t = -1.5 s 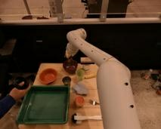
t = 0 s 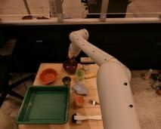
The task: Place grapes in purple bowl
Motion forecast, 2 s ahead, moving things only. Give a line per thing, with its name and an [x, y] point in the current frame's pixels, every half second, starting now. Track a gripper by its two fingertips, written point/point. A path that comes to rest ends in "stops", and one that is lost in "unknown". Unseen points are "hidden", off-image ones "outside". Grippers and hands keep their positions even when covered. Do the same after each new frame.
dark purple grapes: [72, 62] [72, 63] [71, 66] stops
robot's right gripper: [70, 58]/[74, 56] [67, 58]/[77, 55] stops

